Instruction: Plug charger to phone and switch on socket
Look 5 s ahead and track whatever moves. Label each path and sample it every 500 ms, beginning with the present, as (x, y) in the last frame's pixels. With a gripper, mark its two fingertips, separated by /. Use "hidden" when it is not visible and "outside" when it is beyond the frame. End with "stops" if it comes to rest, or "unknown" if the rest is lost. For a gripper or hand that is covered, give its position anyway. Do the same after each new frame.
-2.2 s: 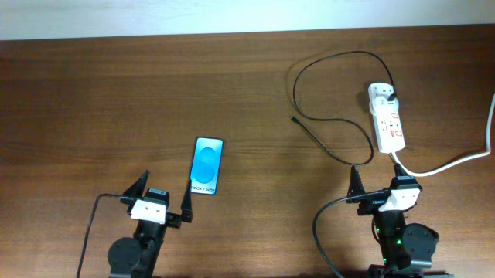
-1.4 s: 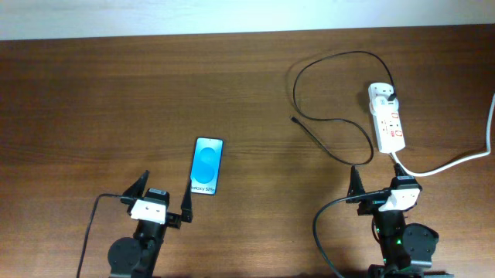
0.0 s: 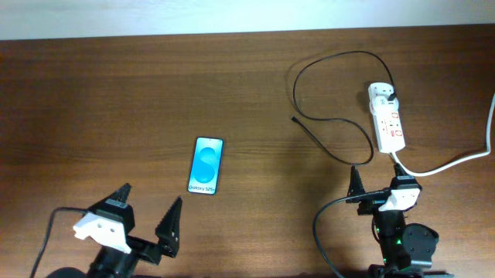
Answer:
blue-screen smartphone: (206, 165) (206, 165) (206, 165) (206, 165) (206, 166) (208, 166) (208, 172) (208, 178) (196, 151) (188, 157) (197, 157)
robot's left gripper: (135, 188)/(183, 201) (151, 127)/(194, 129) (173, 149)/(209, 148) (183, 167)/(216, 167) (183, 172)/(216, 172) (190, 171)/(224, 172) (192, 167)/(221, 168) (194, 179)/(220, 179) (183, 149)/(215, 149) (172, 163)/(204, 154) (184, 162)/(212, 146)
robot's right gripper: (354, 168)/(395, 165) (354, 168)/(395, 165) (354, 168)/(395, 165) (354, 168)/(395, 165) (354, 168)/(395, 165) (354, 168)/(395, 165) (354, 168)/(395, 165) (354, 168)/(395, 165) (354, 168)/(395, 165) (354, 168)/(394, 165) (309, 218)/(316, 197)

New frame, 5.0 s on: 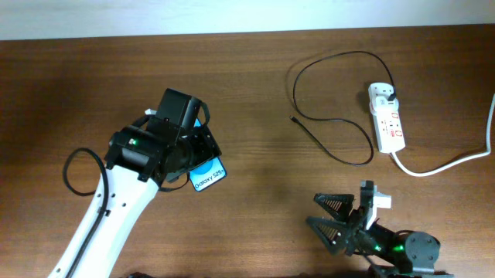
blue-screen smartphone: (197, 157) (198, 155) (200, 142) (200, 140) (204, 141) (208, 142) (207, 142) (206, 144) (205, 152) (208, 144) (214, 130)
robot's left gripper: (184, 162)/(212, 146) (186, 161)/(213, 144) (192, 149)/(214, 127) (193, 146)/(214, 124) (195, 147)/(216, 124) (202, 149)/(224, 127) (199, 148)/(228, 118) (122, 183)/(157, 155) (181, 172)/(195, 139) (198, 148)/(210, 123) (202, 132)/(205, 122)
robot's right gripper: (309, 218)/(316, 197) (321, 188)/(329, 174) (236, 171)/(251, 155) (212, 144)/(221, 142) (210, 149)/(216, 147) (215, 146)/(216, 146) (211, 146)/(211, 146) (214, 147)/(214, 147) (220, 161)/(220, 162) (216, 148)/(216, 149) (215, 137)/(215, 138)

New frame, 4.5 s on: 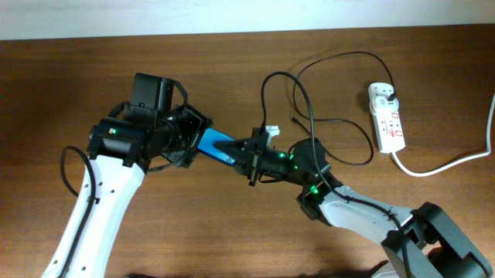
blue-screen smartphone: (208, 143) (214, 129) (220, 117) (224, 109) (226, 100) (213, 100) (188, 135) (194, 182) (208, 173) (208, 150) (212, 126)
black charger cable plug: (295, 120) (295, 120) (295, 120) (295, 120) (295, 120) (295, 120) (295, 120) (295, 120) (295, 120) (289, 124) (266, 139)
robot's left gripper: (198, 147)/(210, 122) (201, 132)/(205, 122) (208, 110)/(211, 101) (218, 106)/(219, 98) (227, 95)/(228, 88) (206, 92)/(208, 89) (185, 107)/(185, 107) (195, 181)/(196, 181) (210, 171)/(211, 170) (205, 148)/(205, 147) (192, 104)/(192, 104)
robot's right gripper: (215, 147)/(215, 147) (215, 137)/(215, 138) (223, 121)/(223, 122) (227, 116)/(227, 116) (233, 104)/(232, 108) (227, 113)/(226, 144) (241, 147)/(268, 153) (318, 177)/(360, 174) (300, 131)/(324, 120) (297, 125)/(301, 123) (281, 134)/(281, 134)

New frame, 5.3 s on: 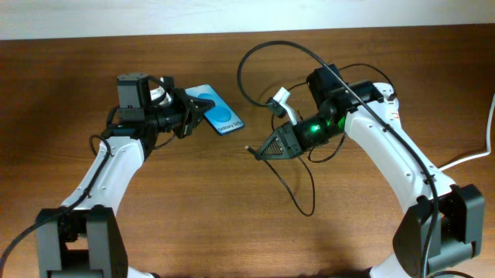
blue-screen smartphone: (214, 110) (220, 113) (222, 114) (220, 113) (219, 109) (217, 104) (226, 107) (236, 136) (241, 148) (243, 151) (244, 152)
black charger cable plug: (251, 150) (246, 145) (243, 141) (240, 140) (236, 141) (233, 138) (240, 143) (245, 170) (242, 181) (243, 183) (244, 184)
robot's left gripper: (210, 103)/(210, 103) (220, 107)/(220, 107) (220, 107)/(220, 107) (218, 106)/(218, 106) (219, 103)/(219, 103) (216, 96)/(216, 96) (230, 104)/(230, 104) (239, 131)/(240, 131) (237, 141)/(242, 140) (226, 148)/(239, 146) (176, 148)/(203, 146)
robot's right gripper: (257, 156)/(257, 156) (251, 150)/(251, 150) (248, 147)/(248, 147) (244, 146)/(244, 146) (240, 147)/(240, 147) (235, 138)/(235, 138) (242, 147)/(243, 147) (268, 102)/(275, 102) (301, 120)/(330, 118) (298, 120)/(334, 117) (402, 110)/(402, 110)

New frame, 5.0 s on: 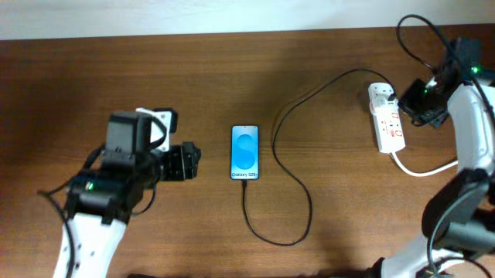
robot's left gripper: (173, 150)/(200, 149) (146, 183)/(184, 181) (144, 188)/(184, 185) (144, 188)/(185, 186) (144, 189)/(185, 187) (143, 194)/(185, 191) stops
robot's right gripper: (405, 112)/(405, 112) (395, 115)/(396, 115) (393, 115)/(393, 115) (393, 115)/(393, 115) (392, 115)/(392, 115) (389, 116)/(389, 116) (397, 111)/(397, 111) (404, 114)/(404, 114) (394, 113)/(394, 113) (391, 115)/(391, 115) (417, 109)/(417, 109)

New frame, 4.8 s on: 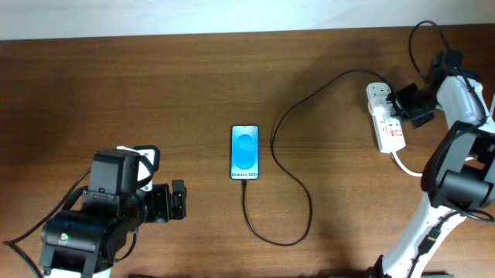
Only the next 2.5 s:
robot's left gripper: (142, 194)/(186, 191) (142, 194)/(186, 191) (142, 194)/(186, 191) (142, 194)/(186, 191) (143, 175)/(186, 173) (145, 175)/(185, 178)
robot's right gripper: (391, 116)/(391, 116) (450, 135)/(452, 137) (400, 191)/(438, 220) (364, 163)/(397, 170) stops

